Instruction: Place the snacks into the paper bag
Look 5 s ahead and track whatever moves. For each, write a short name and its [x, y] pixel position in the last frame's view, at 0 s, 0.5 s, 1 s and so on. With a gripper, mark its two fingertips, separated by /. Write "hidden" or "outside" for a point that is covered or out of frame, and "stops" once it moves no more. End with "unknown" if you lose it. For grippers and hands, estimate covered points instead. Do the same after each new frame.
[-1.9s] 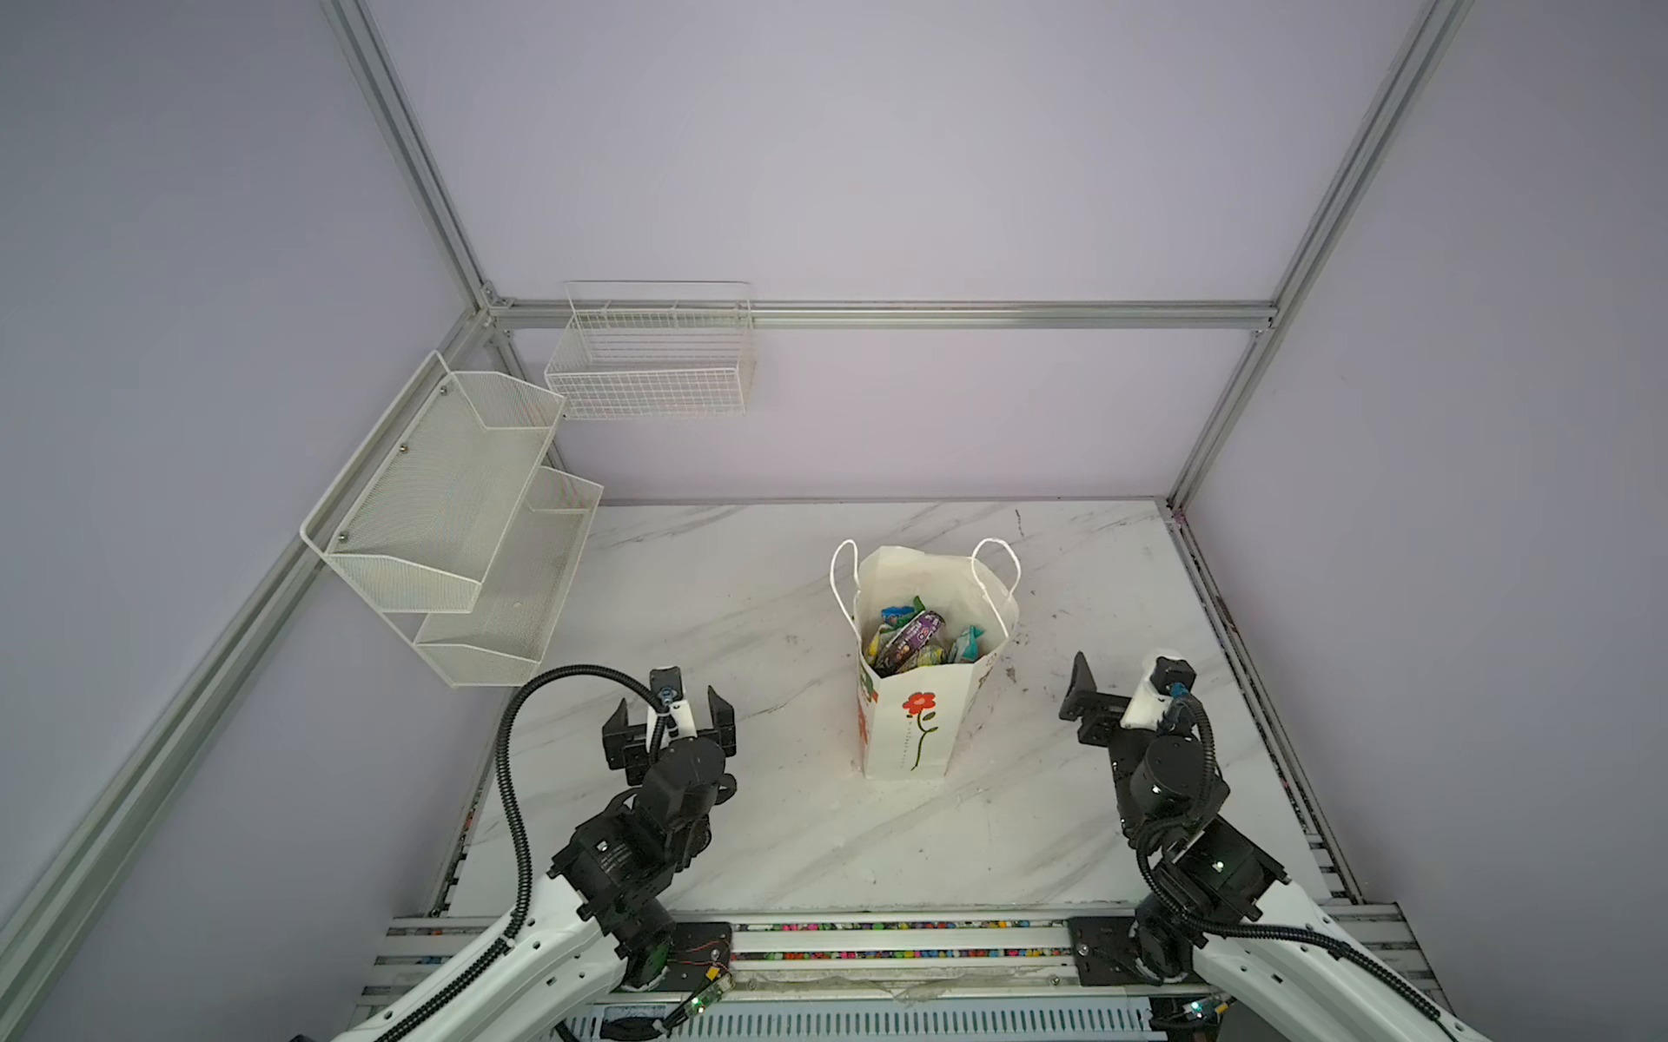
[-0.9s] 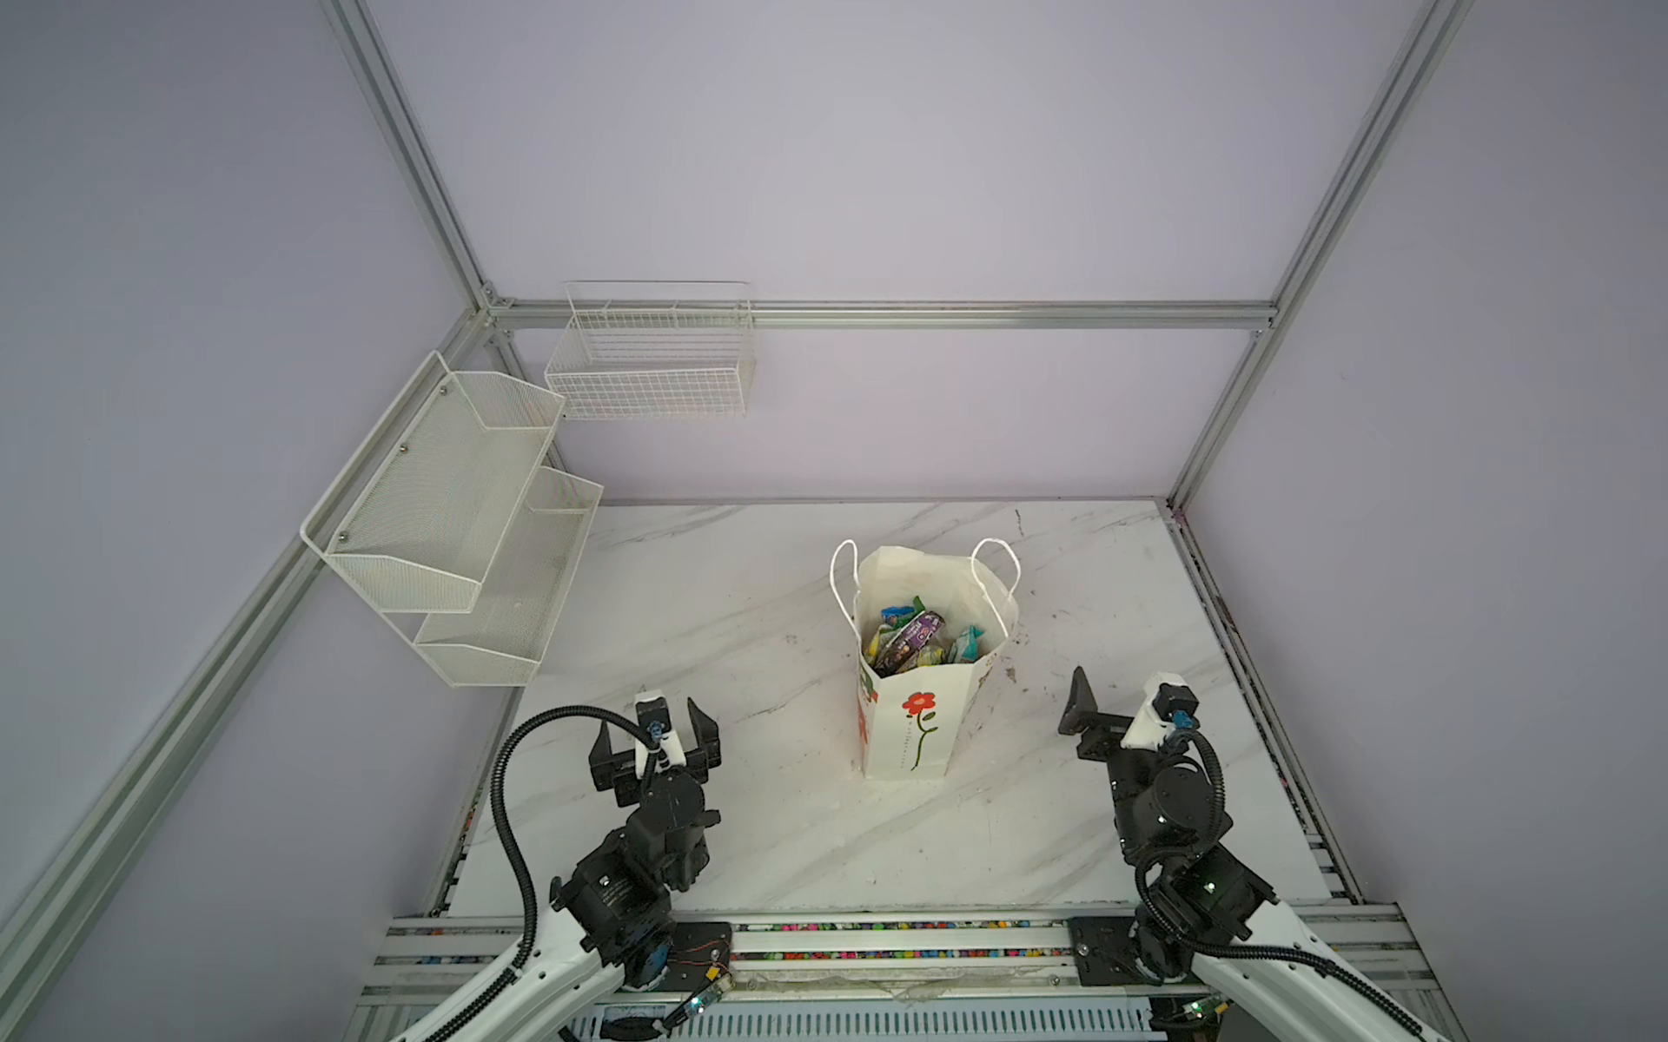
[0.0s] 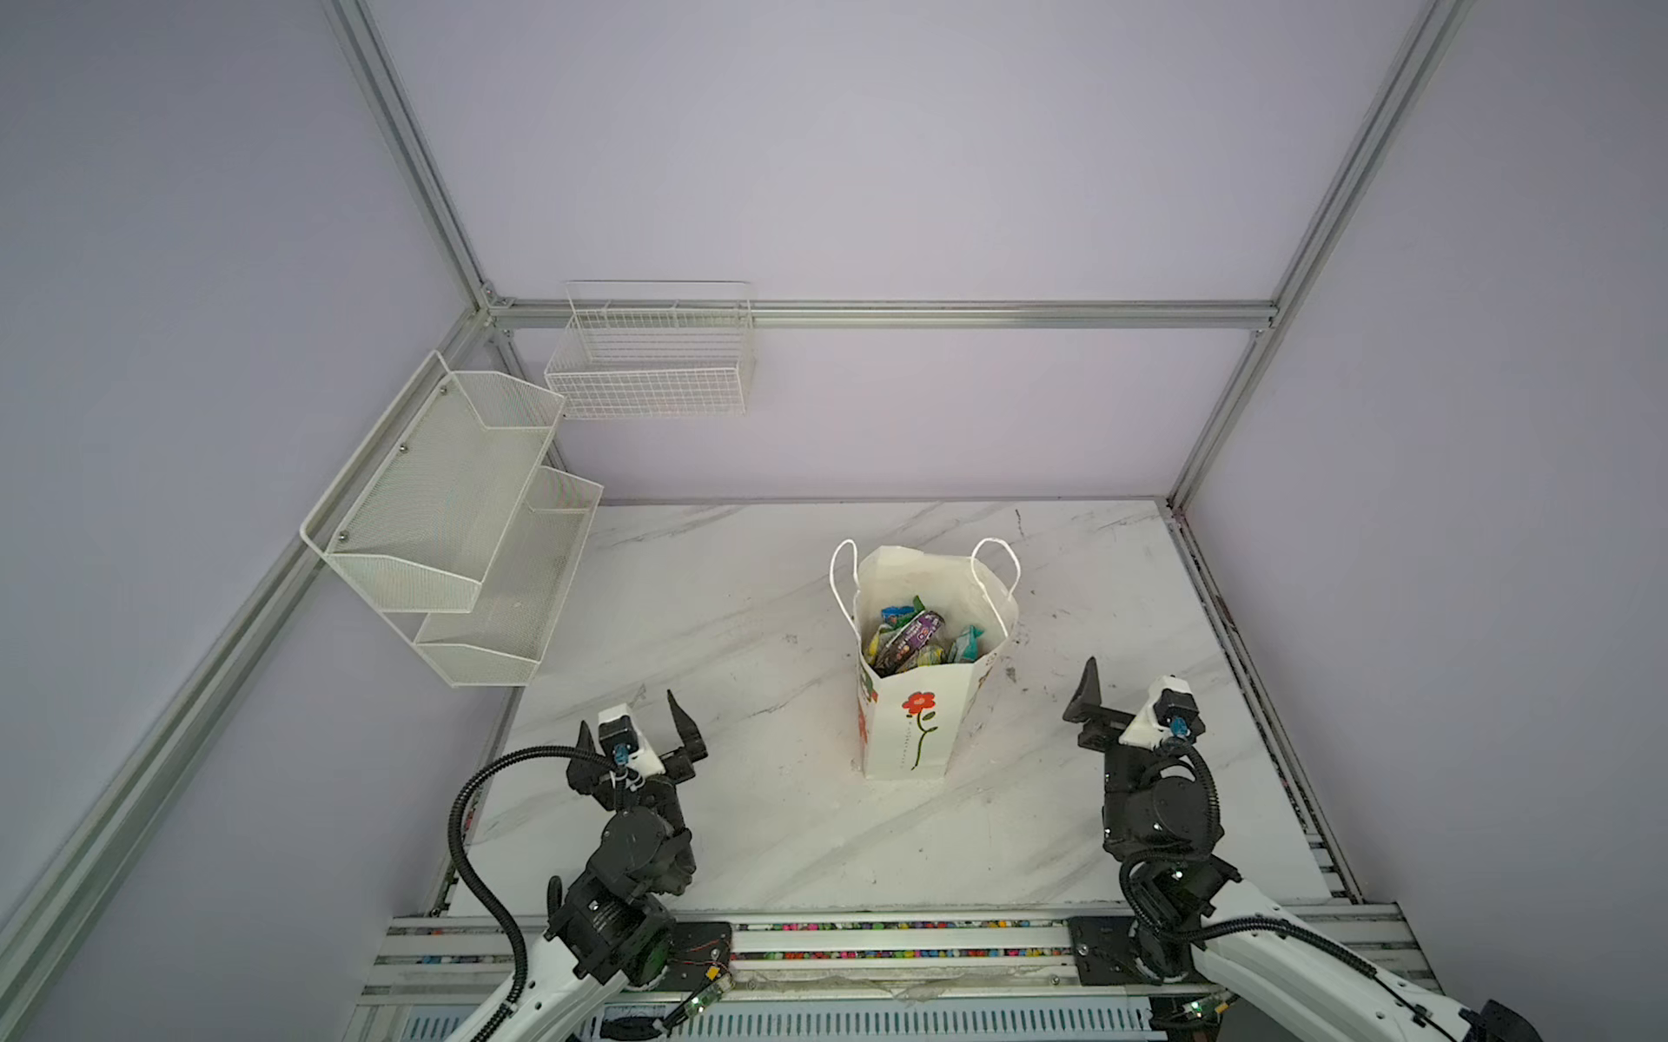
robot's left gripper: [588, 720]/[668, 693] [587, 708]/[664, 681] [612, 697]/[685, 678] [613, 691]/[686, 673] [611, 689]/[683, 670] [607, 689]/[678, 667] [602, 687]/[673, 664] [597, 685]/[667, 660] [589, 687]/[659, 660] [618, 676]/[687, 664] [652, 657]/[717, 661]
robot's right gripper: [1091, 662]/[1166, 677] [1098, 651]/[1172, 670] [1096, 647]/[1169, 667] [1105, 643]/[1176, 665] [1100, 640]/[1170, 663] [1095, 641]/[1164, 663] [1092, 644]/[1159, 664] [1068, 642]/[1132, 653] [1054, 641]/[1118, 646] [1052, 637]/[1116, 642] [1069, 592]/[1133, 605]

